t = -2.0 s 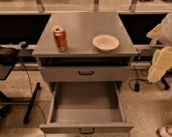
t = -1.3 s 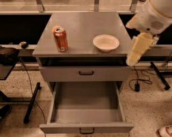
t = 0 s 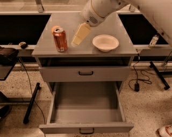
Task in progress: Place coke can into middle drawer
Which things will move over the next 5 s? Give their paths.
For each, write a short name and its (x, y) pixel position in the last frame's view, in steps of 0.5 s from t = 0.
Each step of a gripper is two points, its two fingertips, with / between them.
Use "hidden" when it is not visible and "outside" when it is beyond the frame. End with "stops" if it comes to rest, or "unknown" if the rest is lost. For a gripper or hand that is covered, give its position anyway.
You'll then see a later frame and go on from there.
red coke can: (61, 40) (61, 40) (61, 40) (59, 40) (58, 41) (57, 42) (58, 41) (56, 43) (56, 43) (55, 43) (54, 43)
robot gripper: (74, 45)/(80, 14) (64, 45)/(73, 14) (49, 45)/(59, 16) (43, 48)/(55, 22) (43, 43)/(51, 25) (44, 42)/(50, 26) (43, 48)/(56, 22) (41, 46)/(54, 20) (43, 49)/(56, 24) (45, 49)/(54, 33) (46, 48)/(52, 35)

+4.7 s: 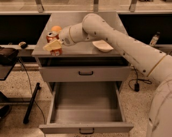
red coke can: (54, 44) (53, 43) (58, 50) (65, 60) (73, 71) (73, 74) (77, 82) (80, 88) (82, 97) (83, 107) (82, 108)
robot gripper: (45, 48)/(52, 35) (46, 47)/(52, 36) (51, 54)/(57, 43) (58, 65)/(64, 54) (64, 77)/(71, 65) (65, 79)/(72, 68) (69, 88)/(76, 76) (73, 94)/(79, 81) (76, 102)/(81, 91) (77, 112)/(83, 101) (76, 112)/(82, 102)

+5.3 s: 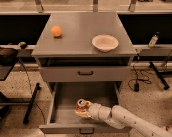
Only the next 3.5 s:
red coke can: (81, 107) (76, 103) (72, 100) (70, 100) (70, 102) (70, 104) stops
robot gripper: (76, 112)/(81, 102) (71, 109)/(75, 98) (68, 106)/(71, 95) (67, 106)/(69, 95) (67, 108)/(69, 97) (66, 111)/(69, 99) (66, 111)/(69, 100) (66, 112)/(69, 99)

